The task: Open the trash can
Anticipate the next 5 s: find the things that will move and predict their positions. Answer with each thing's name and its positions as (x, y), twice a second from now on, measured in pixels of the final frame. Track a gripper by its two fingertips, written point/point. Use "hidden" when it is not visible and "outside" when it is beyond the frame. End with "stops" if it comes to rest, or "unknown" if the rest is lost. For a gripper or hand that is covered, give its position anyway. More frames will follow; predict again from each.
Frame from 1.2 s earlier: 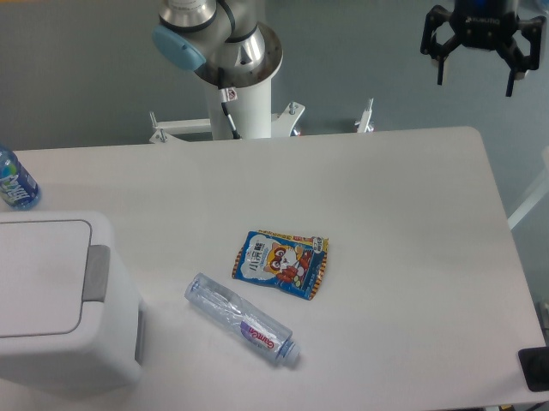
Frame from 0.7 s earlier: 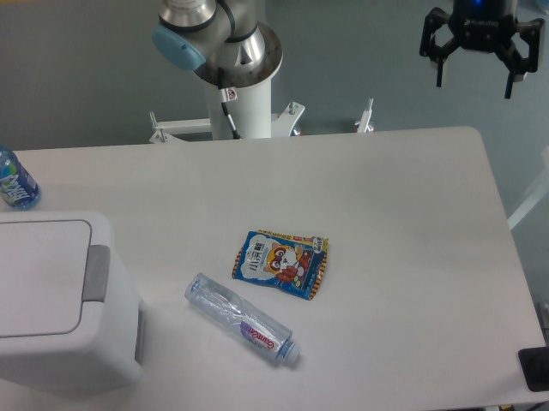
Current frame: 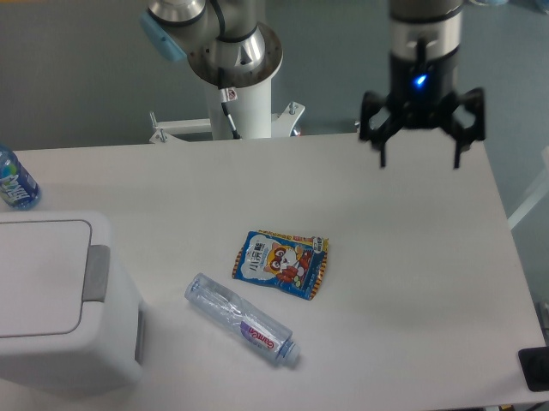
gripper: (460, 157)/(394, 159) (389, 207)/(324, 217) (340, 230)/(274, 239) (268, 261)/(201, 265) (234, 263)/(165, 267) (205, 269)/(136, 271) (201, 273)/(132, 275) (195, 276)/(127, 277) (192, 279)/(124, 280) stops

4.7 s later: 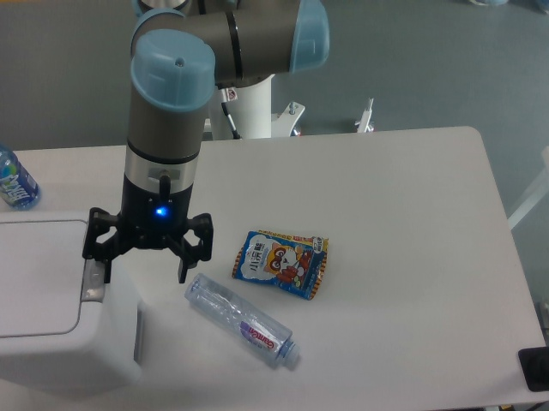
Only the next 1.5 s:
gripper: (191, 278)/(123, 279) (189, 279)/(121, 280) (187, 281)/(118, 282) (265, 262)/(194, 267)

